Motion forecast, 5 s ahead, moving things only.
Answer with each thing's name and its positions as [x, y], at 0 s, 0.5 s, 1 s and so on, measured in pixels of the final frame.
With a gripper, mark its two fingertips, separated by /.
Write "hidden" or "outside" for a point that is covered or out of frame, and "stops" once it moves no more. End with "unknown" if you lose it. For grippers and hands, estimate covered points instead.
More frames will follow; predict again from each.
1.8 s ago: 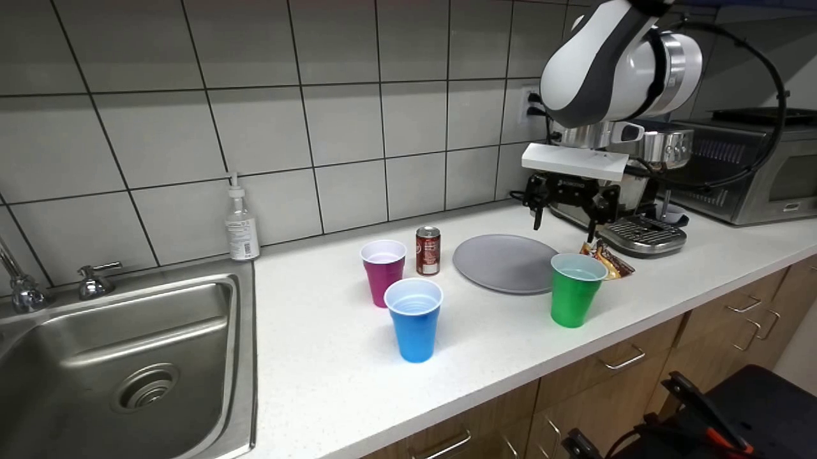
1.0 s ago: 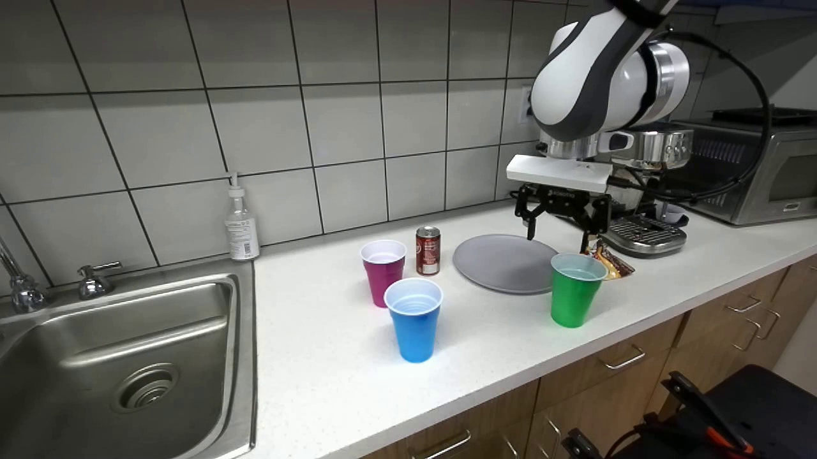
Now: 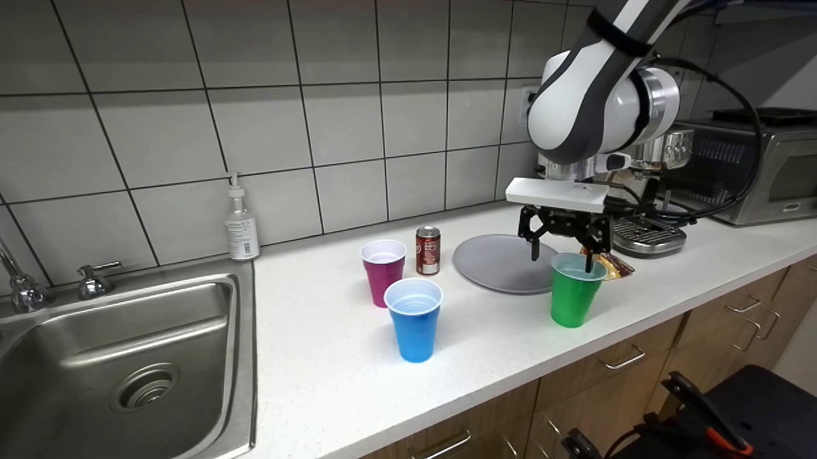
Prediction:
green plastic cup: [574, 288] [575, 288] [582, 289] [580, 283] [571, 265] [555, 249] [533, 236] [510, 224] [499, 225] [490, 227] [487, 229]
gripper: [587, 269]/[537, 260] [575, 275]/[549, 270] [563, 273]/[560, 273] [561, 265]/[558, 265] [555, 248]/[553, 248] [539, 231]/[537, 231] [516, 218]/[513, 218] [498, 210]/[496, 209] [487, 211]/[485, 210] [478, 212]/[476, 212] [475, 214]/[474, 214]

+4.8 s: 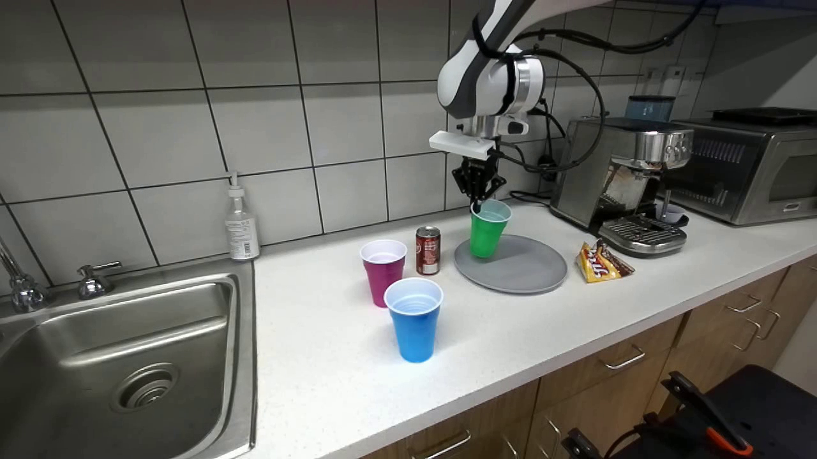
gripper: [476, 213]/[475, 213] [474, 216]/[473, 215] [473, 220]/[471, 220] [480, 220]/[465, 216] [485, 213]/[455, 204] [484, 200]/[453, 191] [485, 200]/[449, 193] [490, 207]/[449, 202] [494, 218]/[449, 215] [481, 229]/[435, 228] [466, 233]/[419, 232]

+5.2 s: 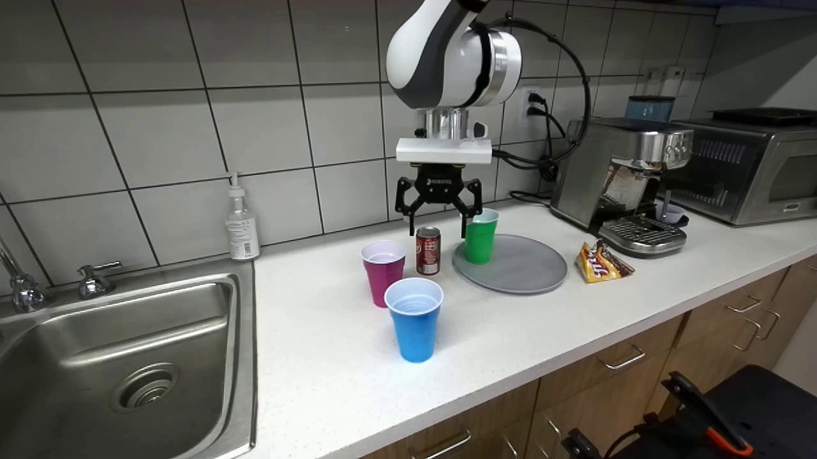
magenta plastic cup: [384, 272] [384, 272] [384, 272] [384, 272] [387, 272] [391, 271] [401, 267] [422, 260] [449, 251] [474, 244] [496, 238]
gripper: [461, 236]/[414, 235] [451, 246]/[405, 246] [442, 253]/[397, 253] [432, 259]/[399, 259] [417, 262]/[411, 262] [411, 258]/[409, 258] [418, 252]/[416, 252] [440, 247]/[438, 247] [467, 236]/[465, 236] [497, 227]/[494, 227] [518, 222]/[516, 222]

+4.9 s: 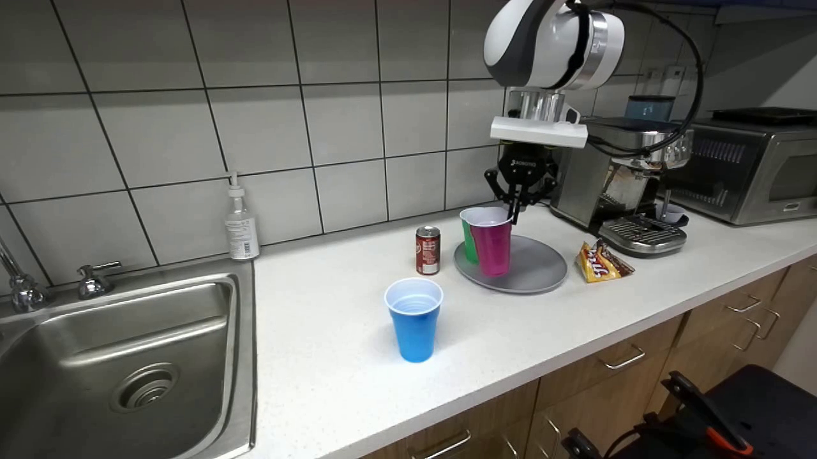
magenta plastic cup: [492, 240] [508, 235] [520, 231] [525, 229] stops
gripper: [513, 224]/[511, 223] [529, 219]/[527, 219] [543, 216]/[541, 216] [546, 215]/[544, 214] [544, 214]/[542, 213] [542, 216]/[540, 216] [545, 216]/[538, 215] [560, 214]/[531, 210] [570, 204]/[531, 198] [570, 208]/[528, 202] [562, 219]/[516, 213]

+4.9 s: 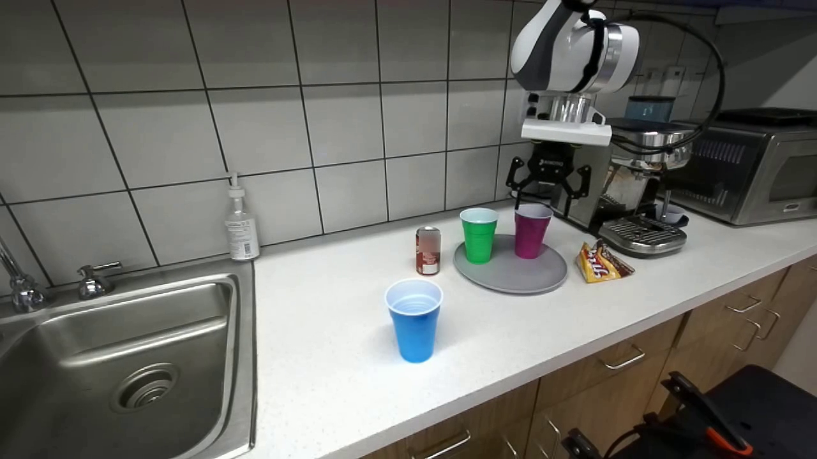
gripper: [564, 216]/[519, 210] [554, 224]/[507, 220] [543, 234]/[494, 231] [530, 248]/[479, 247] [510, 261]/[457, 263] [497, 270]/[442, 272] [490, 281]/[436, 285] [484, 293]/[430, 298] [475, 299]/[420, 304] [465, 303]/[414, 307] [446, 309]/[426, 311]

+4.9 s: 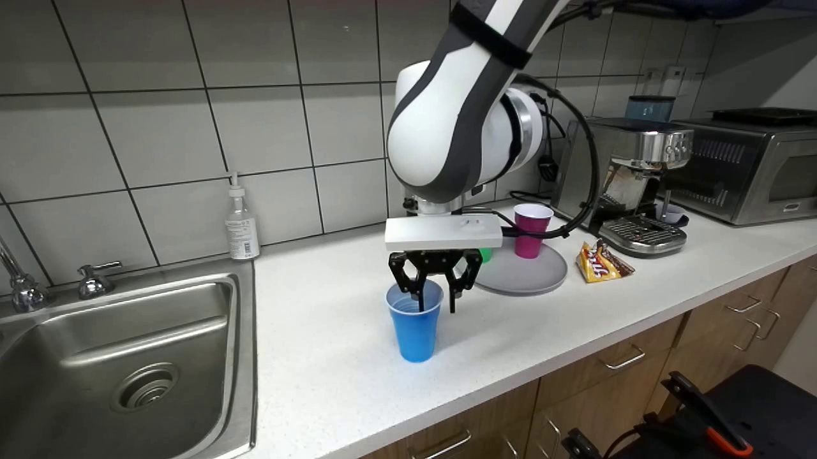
blue plastic cup: [415, 317] [412, 316] [415, 304] [424, 288] [446, 267] [468, 246] [480, 242] [491, 239] [500, 238] [505, 240] [509, 244]
gripper: [451, 308]/[422, 311] [437, 307]/[435, 307] [437, 302]/[435, 302] [444, 278]/[443, 278] [466, 253]/[465, 252] [491, 242]/[489, 242] [506, 238]/[504, 237] [516, 236]/[515, 236] [518, 235]/[517, 235] [521, 238]/[520, 238] [526, 243]/[525, 243]

